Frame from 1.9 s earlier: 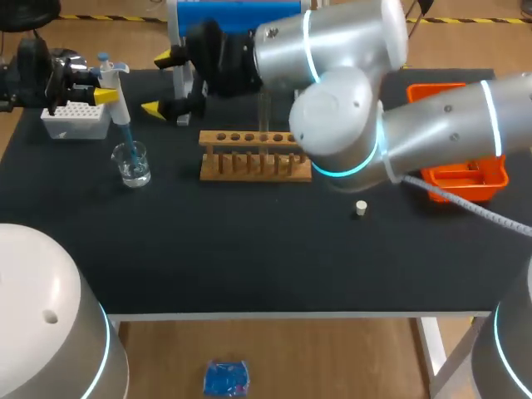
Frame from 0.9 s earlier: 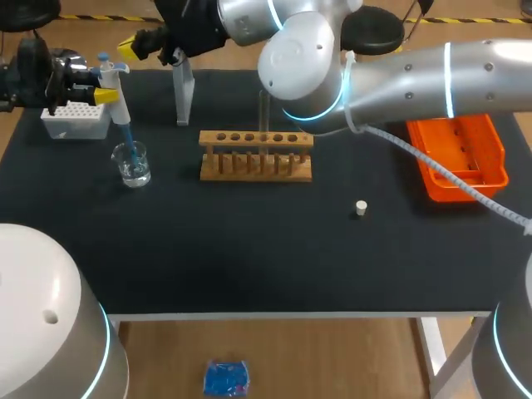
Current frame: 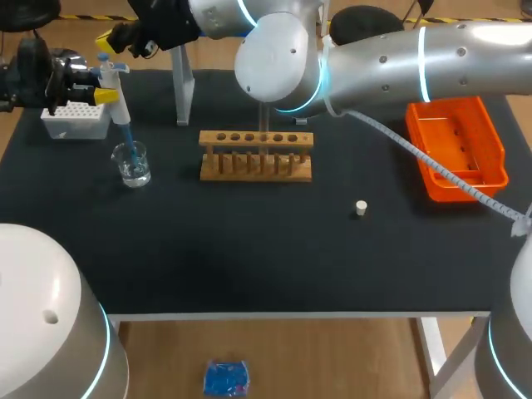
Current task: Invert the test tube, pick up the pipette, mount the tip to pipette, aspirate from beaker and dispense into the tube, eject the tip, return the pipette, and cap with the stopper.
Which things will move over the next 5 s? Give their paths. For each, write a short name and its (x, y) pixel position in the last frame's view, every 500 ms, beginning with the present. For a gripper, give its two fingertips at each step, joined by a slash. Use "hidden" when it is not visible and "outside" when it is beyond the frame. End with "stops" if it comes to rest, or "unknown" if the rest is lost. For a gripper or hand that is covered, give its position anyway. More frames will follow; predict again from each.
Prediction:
robot's right gripper: (97, 46)/(97, 46) (96, 47)/(96, 47) (92, 48)/(92, 48) (92, 49)/(92, 49) (96, 50)/(96, 50) (98, 51)/(98, 51) (99, 53)/(99, 53) (98, 56)/(98, 56) (99, 62)/(99, 62) (94, 54)/(94, 54) (95, 46)/(95, 45)

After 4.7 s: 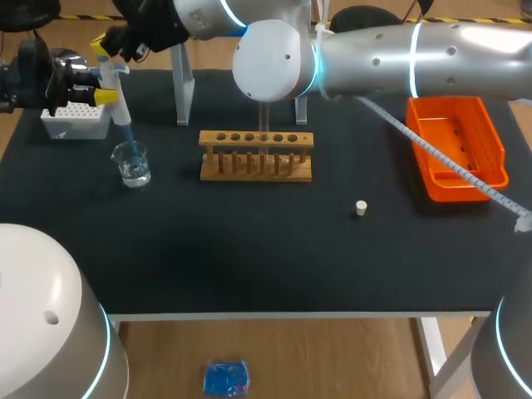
robot's right gripper: (92, 49)/(93, 49) (99, 45)/(105, 35) (144, 56)/(156, 18) (212, 55)/(223, 16) (273, 82)/(280, 45) (303, 101)/(309, 66) (309, 117)/(313, 84) (309, 125)/(312, 93) stops

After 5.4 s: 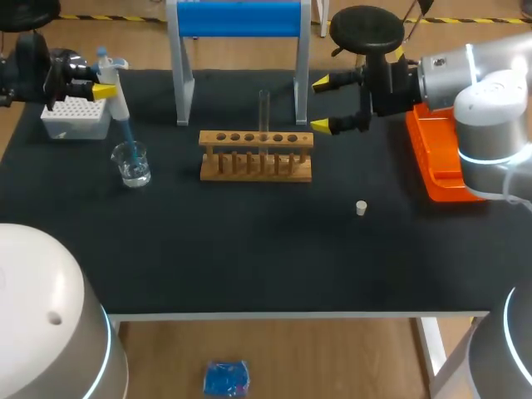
white pipette with blue plunger: (111, 86) (105, 62) (106, 39) (105, 32) (108, 25) hidden hidden hidden hidden hidden (254, 0)
blue pipette tip: (130, 142) (122, 122) (121, 101) (118, 96) (122, 89) (148, 75) (188, 56) (228, 37) (251, 35) (258, 42) (260, 46)
robot's left gripper: (118, 78)/(116, 87) (112, 55)/(110, 64) (113, 31)/(111, 40) (112, 26)/(110, 35) (113, 26)/(110, 35) outside outside outside outside outside outside

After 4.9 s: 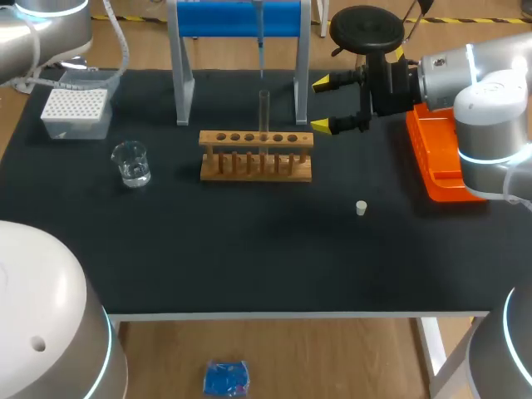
blue pipette tip: (260, 45) (260, 48) (260, 52) (263, 57) (266, 58) (265, 60) (264, 62) (263, 66) stops

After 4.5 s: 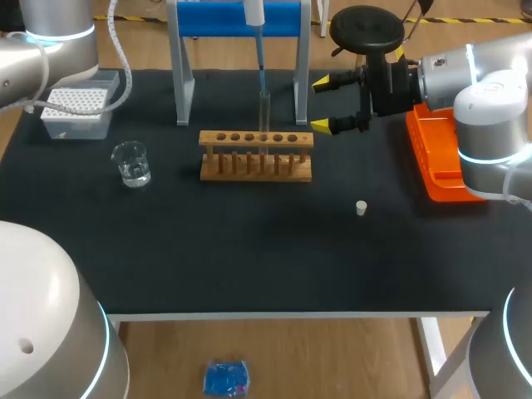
blue pipette tip: (261, 67) (262, 69) (264, 70) (264, 71) (262, 71) (263, 70) (263, 71) (262, 72) (263, 74) stops

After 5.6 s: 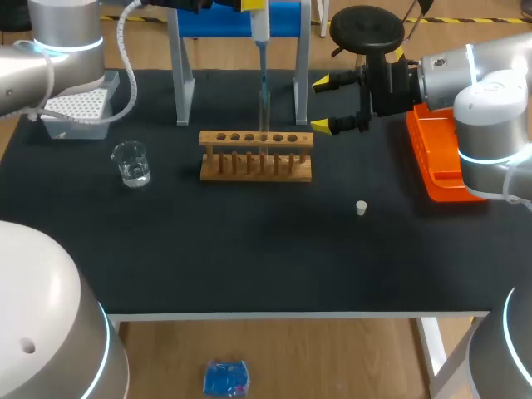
white pipette with blue plunger: (258, 0) (258, 0) (258, 1) (259, 4) (259, 6) (259, 8) (260, 10) (260, 12) stops
blue pipette tip: (264, 81) (263, 81) (264, 82) (264, 84) (265, 86) (265, 88) (265, 90) stops
robot's left gripper: outside outside outside/(266, 1) outside/(267, 3) outside/(267, 6) (269, 1)/(267, 8) (270, 4)/(268, 11) (270, 6)/(268, 13) stops

